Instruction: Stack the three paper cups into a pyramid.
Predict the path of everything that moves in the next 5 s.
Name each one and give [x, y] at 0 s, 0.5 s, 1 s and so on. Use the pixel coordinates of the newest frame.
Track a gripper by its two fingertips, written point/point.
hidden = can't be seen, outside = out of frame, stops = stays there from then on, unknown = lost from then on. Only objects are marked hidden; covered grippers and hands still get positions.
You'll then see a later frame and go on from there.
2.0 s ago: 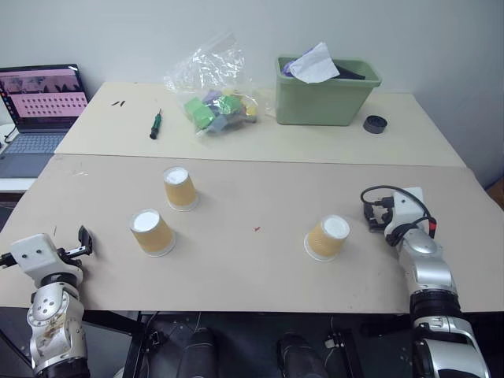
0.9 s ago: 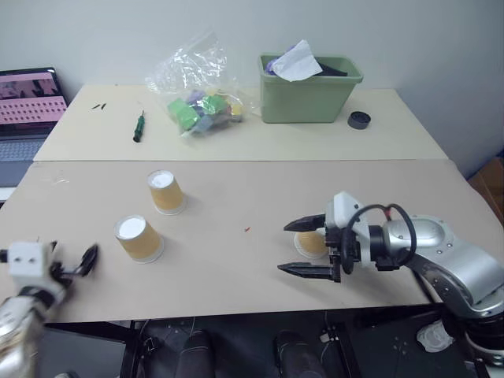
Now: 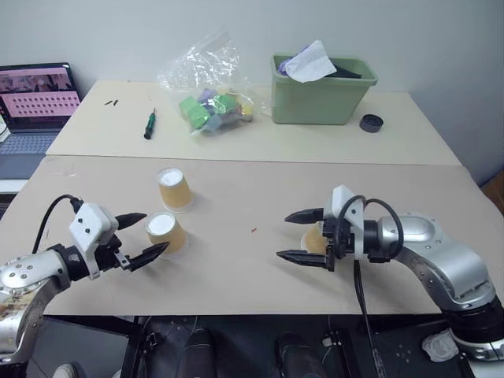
tan paper cup: [166, 235] [166, 235] [208, 218] [253, 218] [263, 220] stops
tan paper cup: [176, 190] [176, 190] [180, 189] [181, 188] [180, 189] [182, 187] [186, 182] [191, 177] [192, 177] [192, 177] [224, 213]
left gripper: [146, 215]/[169, 243] [153, 220]/[172, 237] [196, 204]/[212, 222] [245, 203]/[260, 222] [220, 200]/[245, 222] [172, 193]/[202, 203] [174, 184]/[204, 193] [176, 175]/[205, 183] [178, 166]/[207, 172] [181, 163]/[208, 167] [216, 197]/[243, 212]
right gripper: [284, 220]/[276, 254] [288, 215]/[278, 249] [293, 202]/[280, 234] [298, 164]/[282, 202] [296, 167]/[279, 204] [295, 180]/[280, 214] [297, 184]/[282, 218] [300, 188]/[284, 222] stops

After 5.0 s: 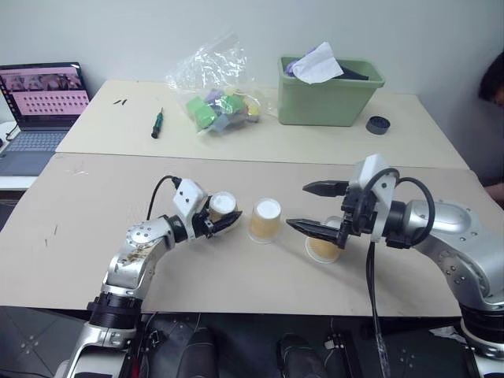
tan paper cup: [265, 220] [274, 225] [273, 225] stops
tan paper cup: [224, 213] [236, 220] stops
tan ribbed paper cup: [326, 239] [326, 239] [325, 239] [323, 239] [317, 234] [293, 210] [268, 185] [246, 184] [251, 195] stops
left gripper: [216, 197]/[243, 212] [231, 205]/[260, 230] [223, 195]/[248, 223] [216, 185]/[237, 215] [214, 181]/[232, 213] [216, 185]/[235, 216] [218, 188]/[237, 220] [220, 190]/[239, 223] [218, 189]/[237, 222] [218, 188]/[238, 220] [169, 202]/[194, 224]
right gripper: [302, 188]/[286, 220] [305, 190]/[288, 222] [314, 199]/[297, 231] [323, 209]/[306, 240] [320, 208]/[308, 238] [291, 182]/[287, 215] [263, 155]/[266, 192] [239, 154]/[243, 187] [243, 166]/[246, 197] [240, 164]/[247, 198] [335, 98]/[314, 126]

